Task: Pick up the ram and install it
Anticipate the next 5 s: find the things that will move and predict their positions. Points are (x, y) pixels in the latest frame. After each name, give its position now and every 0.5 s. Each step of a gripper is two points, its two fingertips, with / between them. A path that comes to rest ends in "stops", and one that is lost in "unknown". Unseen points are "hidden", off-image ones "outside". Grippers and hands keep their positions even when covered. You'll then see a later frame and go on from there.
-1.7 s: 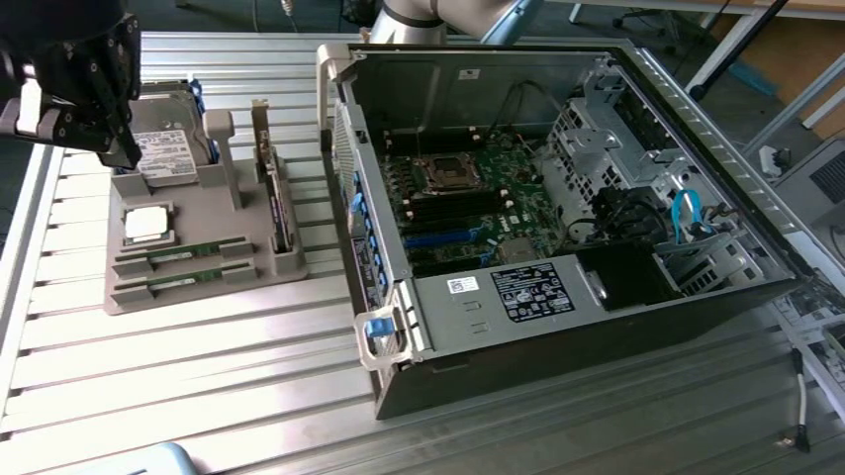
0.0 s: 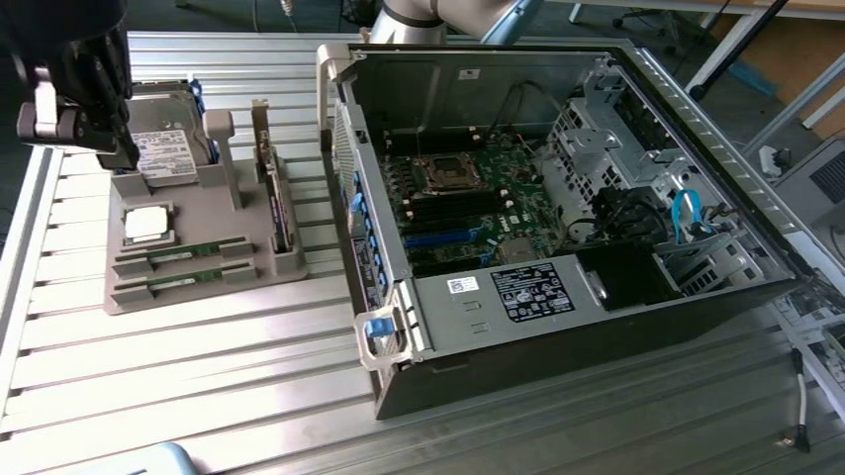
gripper: (124, 160)/(123, 160) (123, 160)/(123, 160) (124, 160)/(124, 161) (124, 160)/(124, 161) (124, 160)/(124, 161) (124, 160)/(124, 161) (125, 162)/(125, 162) (127, 167)/(127, 167) (131, 174)/(131, 174) (134, 180)/(134, 181) (137, 186)/(137, 187)

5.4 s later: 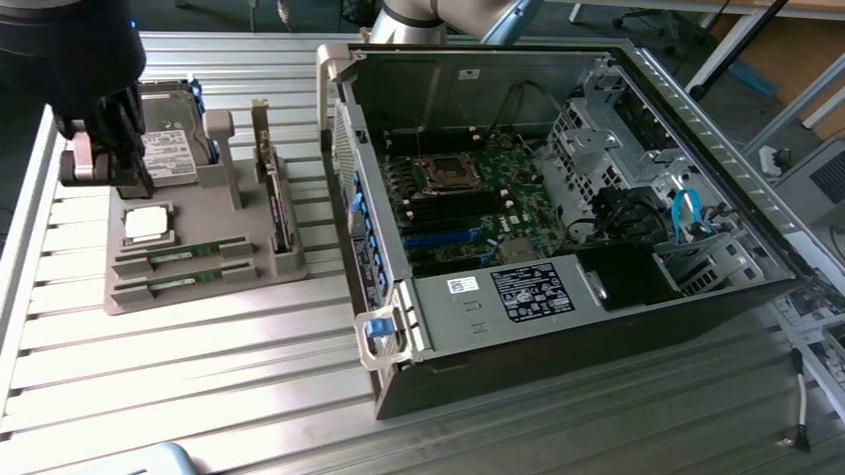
gripper: (139, 191)/(139, 192) (142, 196)/(141, 196) (144, 201)/(144, 202) (147, 207)/(147, 208) (149, 212)/(149, 212) (150, 213)/(150, 214) (150, 213)/(150, 214) (150, 210)/(149, 217) stops

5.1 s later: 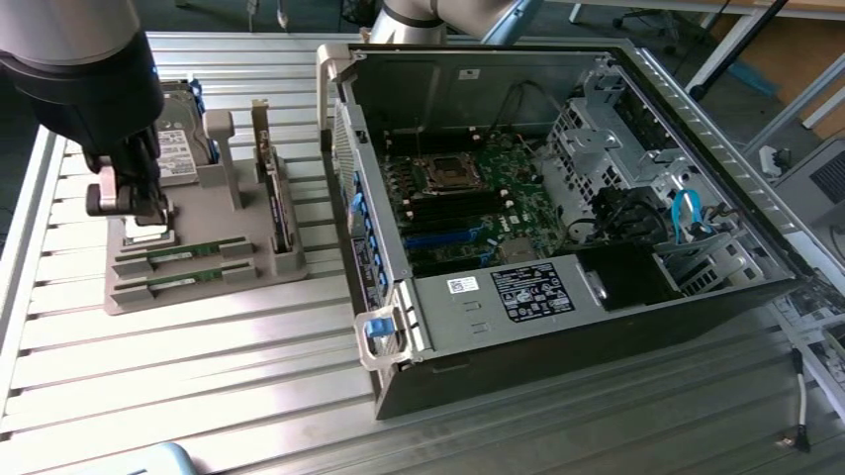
gripper: (154, 208)/(152, 220) (156, 212)/(155, 224) (158, 217)/(157, 230) (161, 223)/(160, 235) (163, 227)/(162, 239) (164, 230)/(163, 243) stops

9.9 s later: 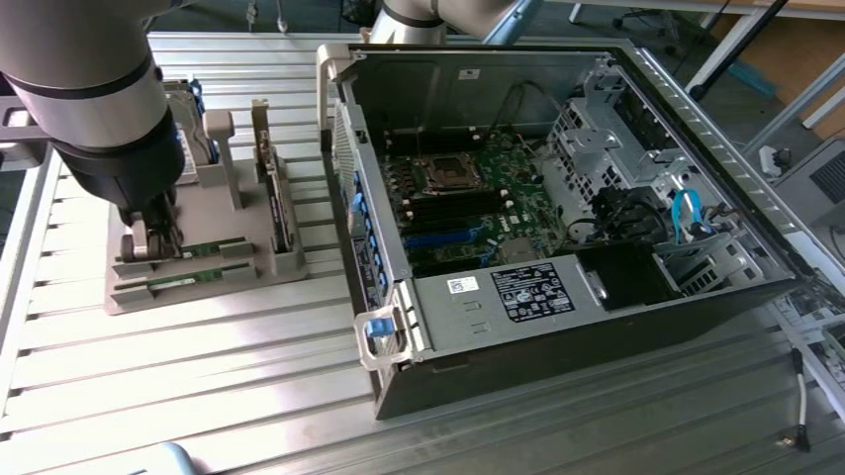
gripper: (170, 244)/(169, 256) (170, 247)/(170, 259) (171, 249)/(171, 261) (172, 252)/(172, 264) (174, 255)/(174, 267) (175, 258)/(175, 270) stops

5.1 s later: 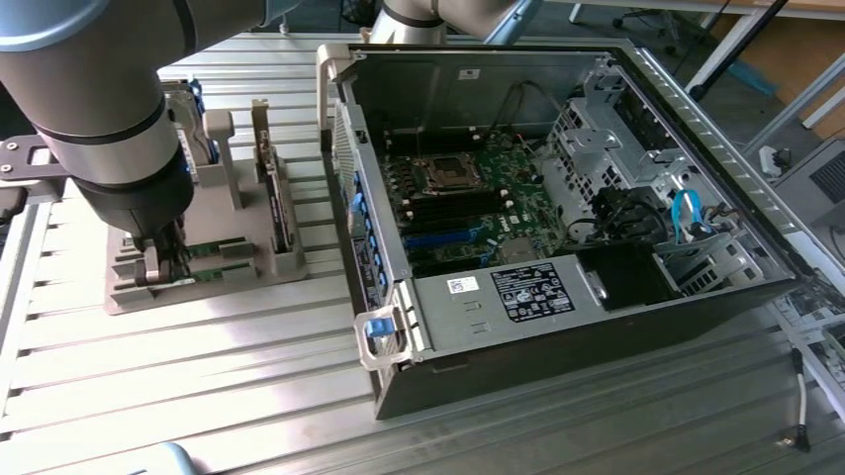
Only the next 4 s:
gripper: (177, 264)/(177, 276) (177, 265)/(177, 277) (178, 267)/(178, 279) (179, 269)/(179, 281) (179, 269)/(179, 281) (181, 269)/(181, 281) (186, 268)/(186, 280) (191, 268)/(191, 280) (195, 267)/(196, 279)

